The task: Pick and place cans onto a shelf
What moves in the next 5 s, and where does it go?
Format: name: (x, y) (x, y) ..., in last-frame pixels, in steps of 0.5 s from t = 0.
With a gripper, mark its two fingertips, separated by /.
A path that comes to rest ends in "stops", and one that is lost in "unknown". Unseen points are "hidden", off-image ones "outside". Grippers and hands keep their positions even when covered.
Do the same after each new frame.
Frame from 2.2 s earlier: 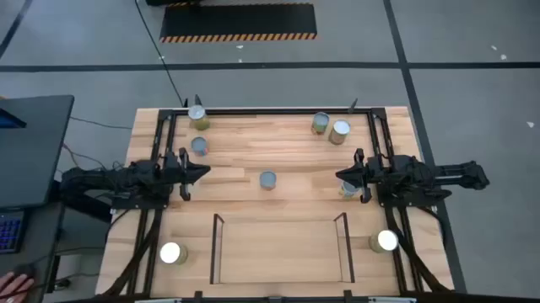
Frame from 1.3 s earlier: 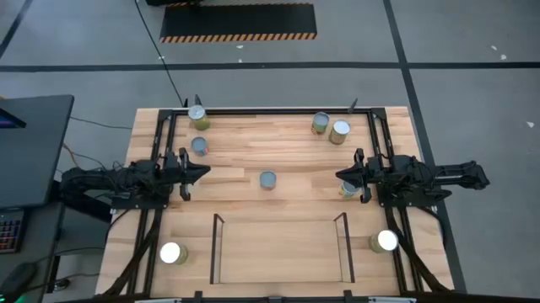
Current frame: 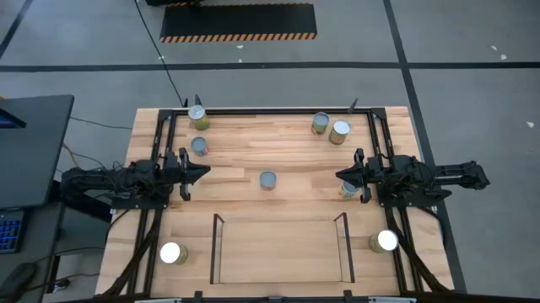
small can with yellow label: (349, 187) (349, 187) (349, 187) (349, 187) (349, 187) (349, 187) (348, 188) (337, 184) (315, 186) hidden hidden
robot's right gripper: (335, 174)/(335, 172) (336, 166)/(336, 164) (339, 165)/(339, 164) (336, 156)/(336, 156) (338, 176)/(342, 173) (342, 182)/(361, 176) (339, 188)/(358, 184) (329, 185)/(344, 183) (301, 184)/(315, 179) (287, 213)/(305, 210) (290, 231)/(307, 229)

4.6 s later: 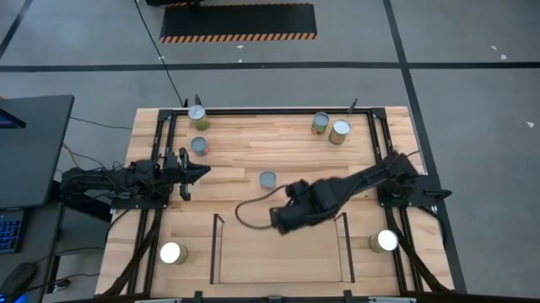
robot's left gripper: (210, 168)/(210, 169) (210, 168)/(210, 169) (210, 168)/(210, 169) (210, 168)/(210, 169) (209, 165)/(209, 166) (208, 163)/(208, 164) (208, 162)/(207, 165) (205, 152)/(205, 156) stops
robot's right gripper: (286, 220)/(303, 218) (289, 230)/(306, 228) (284, 232)/(303, 228) (287, 231)/(306, 227) (287, 227)/(309, 222) (295, 156)/(318, 152) (303, 122)/(320, 113) (311, 119)/(329, 115) (314, 112)/(332, 114) (309, 122)/(326, 125) (305, 124)/(319, 124)

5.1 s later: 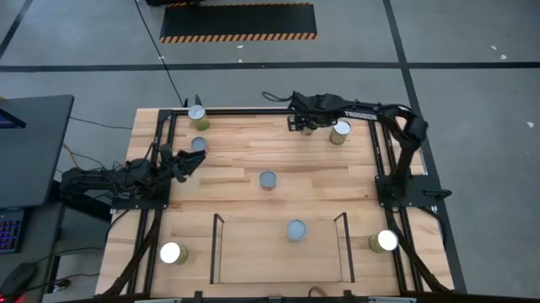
small can with green label: (309, 125) (273, 184) (285, 230) (292, 259) (293, 263) hidden (296, 260) (296, 260) (296, 260) hidden hidden
robot's left gripper: (205, 152)/(205, 156) (205, 151)/(206, 157) (206, 153)/(205, 158) (199, 146)/(194, 147) (201, 146)/(197, 147) stops
robot's right gripper: (300, 125)/(314, 123) (275, 191)/(274, 173) (282, 247)/(272, 226) (301, 265)/(284, 253) (305, 267)/(286, 263) (305, 261)/(287, 260) (308, 264)/(286, 262) (309, 267)/(287, 265) (310, 267)/(286, 261) (297, 262)/(277, 252) (299, 262)/(279, 252)

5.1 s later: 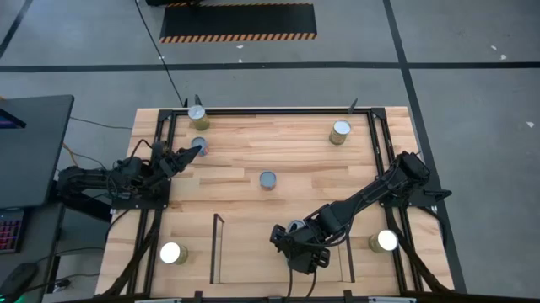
robot's left gripper: (202, 147)/(198, 150) (202, 147)/(198, 150) (202, 147)/(198, 150) (202, 147)/(197, 149) (203, 149)/(198, 151) (204, 151)/(199, 154) (207, 160)/(202, 164) stops
robot's right gripper: (299, 262)/(279, 252) (303, 262)/(283, 252) (300, 264)/(280, 253) (293, 263)/(273, 248) (270, 201)/(271, 176) (255, 171)/(266, 155) (261, 172)/(276, 164) (260, 176)/(276, 168) (257, 186)/(271, 176) stops

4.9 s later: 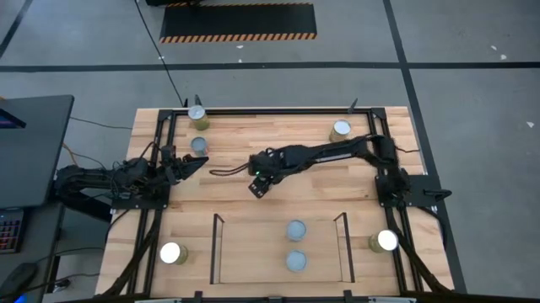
small can with grey lid: (267, 180) (290, 200) (318, 241) hidden hidden hidden hidden hidden hidden hidden hidden
robot's right gripper: (259, 185)/(269, 176) (297, 206)/(290, 188) (328, 268)/(311, 253) (332, 281)/(318, 265) (330, 283)/(318, 266) (332, 280)/(320, 263) (325, 270)/(319, 251) (325, 275)/(319, 253) (329, 274)/(322, 250) (330, 275)/(325, 257) (328, 277)/(328, 276)

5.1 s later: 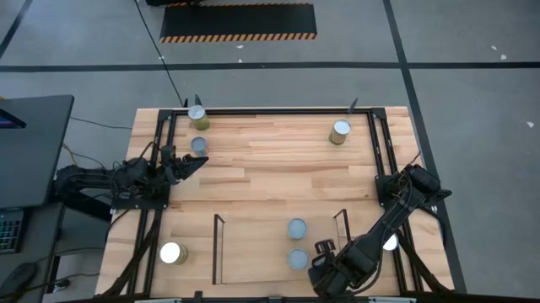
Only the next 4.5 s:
robot's right gripper: (326, 279)/(326, 279) (322, 281)/(322, 281) (333, 269)/(333, 269) (327, 260)/(327, 260) (330, 261)/(330, 261) (332, 260)/(332, 260) (323, 264)/(323, 263) (311, 277)/(310, 277) (278, 207)/(278, 206) (250, 123)/(250, 123)

